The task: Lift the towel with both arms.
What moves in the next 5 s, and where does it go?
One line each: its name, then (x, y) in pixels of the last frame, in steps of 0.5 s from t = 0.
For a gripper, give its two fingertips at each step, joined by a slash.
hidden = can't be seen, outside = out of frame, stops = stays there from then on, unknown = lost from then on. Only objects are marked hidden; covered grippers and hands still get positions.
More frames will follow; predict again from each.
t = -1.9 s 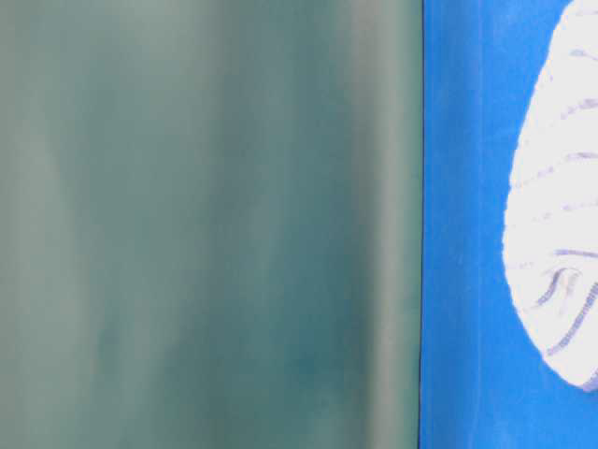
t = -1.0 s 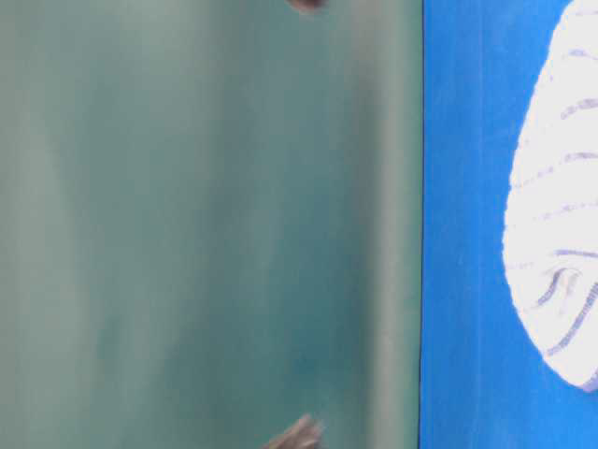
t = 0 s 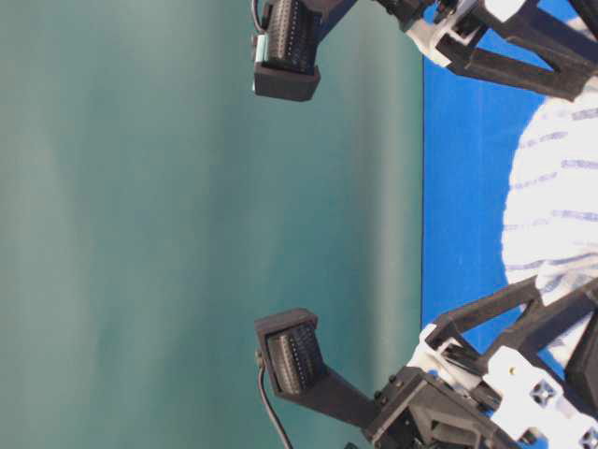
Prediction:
white towel with blue stripes: (559, 201) (555, 201) (315, 245) (185, 260) (56, 276) (425, 261) (542, 271) (544, 276) (544, 276) (543, 276) (539, 273)
left gripper: (551, 281)/(596, 283) (564, 296)/(580, 292) (278, 323)/(285, 327) outside outside outside (172, 324)/(182, 330) (328, 282)/(360, 287) (500, 244)/(549, 248) (570, 243)/(596, 242) (554, 248)/(565, 247)
right gripper: (575, 94)/(596, 72) (568, 92)/(578, 88) (234, 128)/(241, 125) outside outside outside (148, 135)/(157, 131) (296, 114)/(318, 106) (469, 101)/(505, 92) (540, 109)/(566, 100) (516, 112)/(530, 103)

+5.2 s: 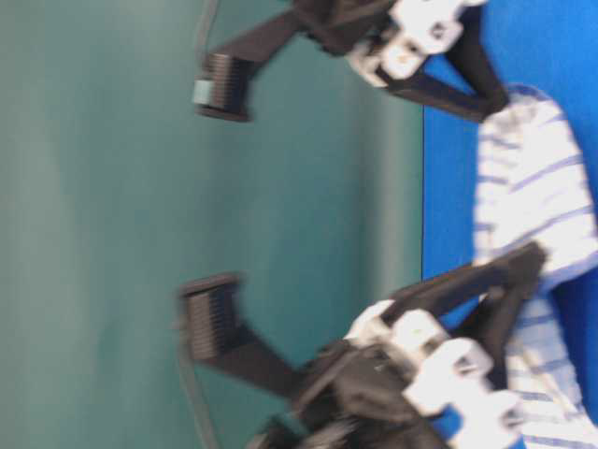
white towel with blue stripes: (535, 271) (335, 277) (178, 303) (65, 327) (297, 277) (521, 229) (521, 229) (522, 231) (524, 232) (524, 230) (389, 227)
left gripper: (533, 249)/(541, 252) (266, 274)/(274, 278) outside outside outside outside (269, 262)/(294, 265) (474, 230)/(517, 231) (566, 235)/(596, 239) (587, 247)/(596, 244) (378, 271)/(387, 272)
right gripper: (491, 113)/(505, 105) (243, 122)/(252, 118) outside outside outside outside (269, 117)/(286, 113) (435, 116)/(470, 111) (510, 119)/(545, 115) (519, 125)/(530, 121) (318, 145)/(328, 140)

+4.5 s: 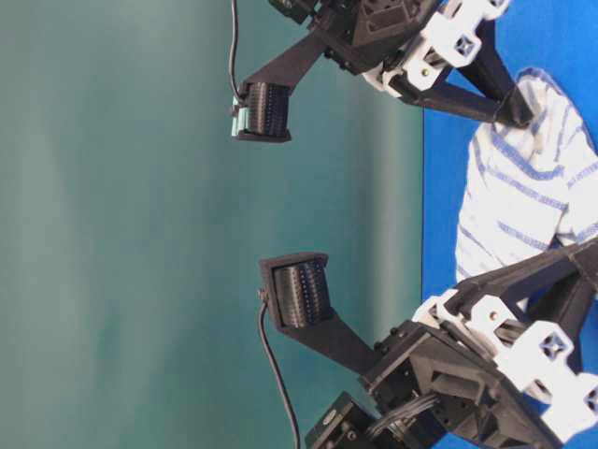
white towel with blue stripes: (524, 230) (389, 227) (251, 231) (130, 257) (162, 242) (348, 219) (531, 196) stops
left gripper: (587, 247)/(596, 244) (378, 271)/(387, 272) (169, 300)/(176, 304) (0, 335)/(2, 341) outside outside (16, 323)/(26, 328) (243, 279)/(263, 284) (450, 261)/(496, 262) (493, 258)/(525, 260) (535, 254)/(553, 259)
right gripper: (519, 125)/(530, 121) (318, 145)/(328, 140) (126, 158)/(135, 155) (0, 152)/(4, 149) outside outside (3, 185)/(8, 179) (222, 146)/(234, 141) (425, 116)/(441, 112) (477, 121)/(491, 117) (530, 125)/(541, 121)

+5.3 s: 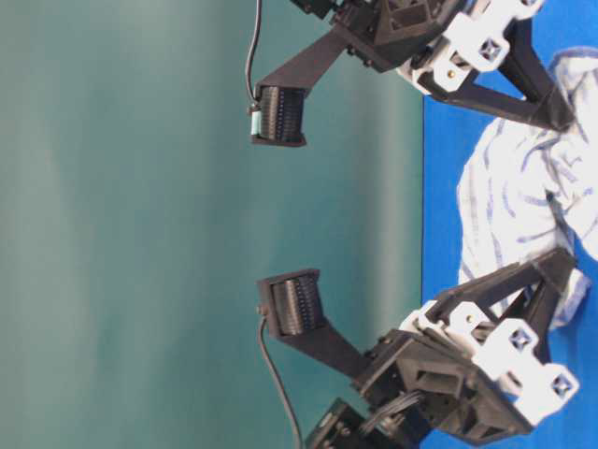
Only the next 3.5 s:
white towel with blue stripes: (531, 200) (374, 246) (217, 293) (124, 329) (332, 293) (544, 257) stops
left gripper: (561, 253)/(570, 258) outside outside outside outside outside (96, 349)/(108, 355) (242, 340)/(267, 361)
right gripper: (561, 128)/(571, 123) outside outside outside outside outside (120, 159)/(134, 153) (236, 141)/(251, 134)

